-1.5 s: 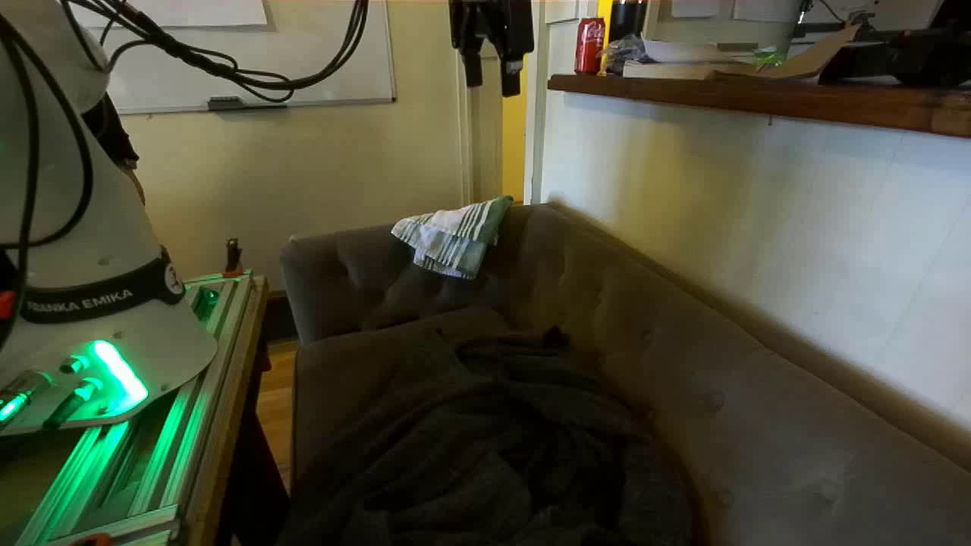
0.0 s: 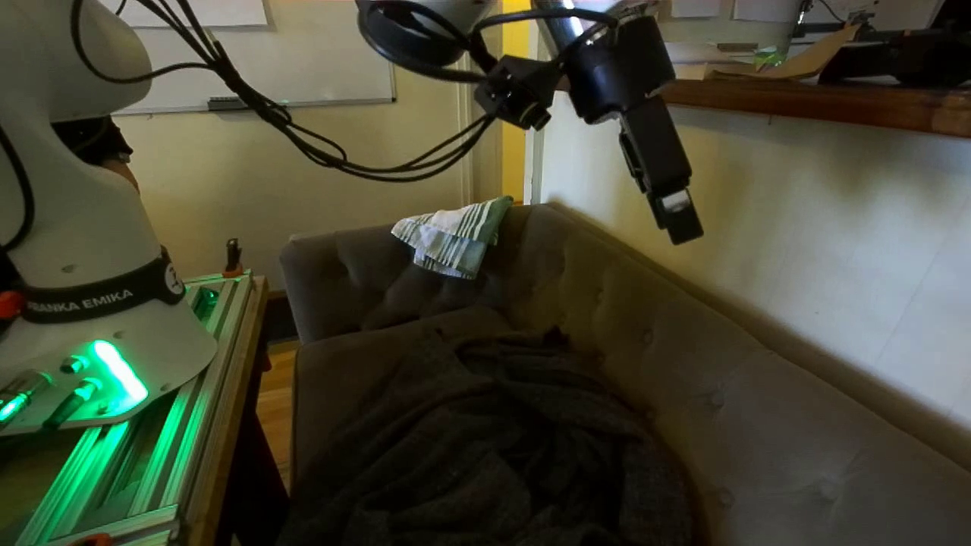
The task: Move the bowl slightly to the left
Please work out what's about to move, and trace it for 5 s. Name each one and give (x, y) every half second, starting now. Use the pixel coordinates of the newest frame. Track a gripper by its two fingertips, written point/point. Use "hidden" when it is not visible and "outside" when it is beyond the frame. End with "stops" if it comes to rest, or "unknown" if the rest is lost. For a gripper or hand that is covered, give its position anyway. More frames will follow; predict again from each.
gripper: (691, 238)/(674, 225) (685, 368)/(698, 346) (675, 370)/(693, 352) outside/(595, 544) outside outside outside outside outside outside outside

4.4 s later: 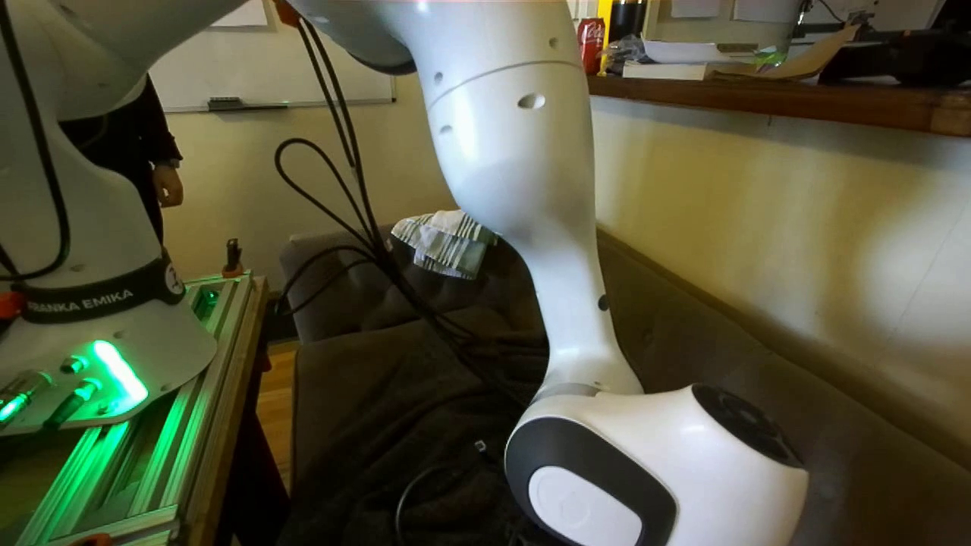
gripper: outside outside outside outside outside outside outside outside outside (467, 506)/(487, 500) (456, 528)/(496, 521)

